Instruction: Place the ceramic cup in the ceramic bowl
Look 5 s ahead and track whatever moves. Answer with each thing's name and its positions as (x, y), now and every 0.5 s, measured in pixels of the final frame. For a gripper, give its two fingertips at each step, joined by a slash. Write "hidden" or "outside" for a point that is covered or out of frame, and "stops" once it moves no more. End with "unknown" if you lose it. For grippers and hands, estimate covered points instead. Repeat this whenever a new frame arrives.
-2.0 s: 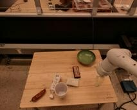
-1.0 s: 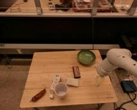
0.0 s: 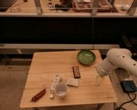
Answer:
robot's right gripper: (92, 69)/(96, 85) (84, 67)/(89, 83) (76, 67)/(81, 82) (71, 66)/(76, 82) (71, 66)/(76, 81) (71, 66)/(76, 81) (71, 66)/(76, 81) (71, 66)/(76, 81) (74, 64)/(76, 79) (84, 62)/(80, 77) (85, 64)/(80, 77)

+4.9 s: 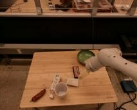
robot's right gripper: (85, 63)/(80, 77) (88, 65)/(80, 75) (90, 65)/(80, 75) (94, 66)/(82, 73) (95, 66)/(82, 73) (92, 70)/(79, 75) (90, 77)/(78, 74) (94, 74)/(85, 65) (92, 70)/(83, 65) (89, 70)/(80, 68) (84, 77)/(73, 79)

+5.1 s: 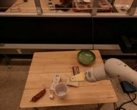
translucent white cup: (61, 90) (61, 90) (61, 91) (61, 91) (61, 90) (61, 90) (60, 91) (59, 91) (58, 92) (59, 88) (63, 80)
robot's right gripper: (83, 79)/(71, 80) (75, 82)/(63, 83) (74, 83)/(62, 83) (73, 84)/(61, 84) (70, 87)/(63, 87) (69, 88)/(63, 88) (68, 88)/(62, 89) (67, 90)/(61, 91) (63, 91)/(62, 91) (66, 85)/(66, 85) (69, 81)/(69, 81)

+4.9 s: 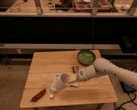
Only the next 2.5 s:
translucent white cup: (62, 82) (66, 73) (72, 63) (82, 55) (89, 55) (89, 54)
robot's right gripper: (69, 81)/(69, 81) (70, 80)/(69, 80) (75, 63)/(75, 63) (88, 57)/(87, 57) (93, 58)/(93, 57) (93, 60)/(90, 55)

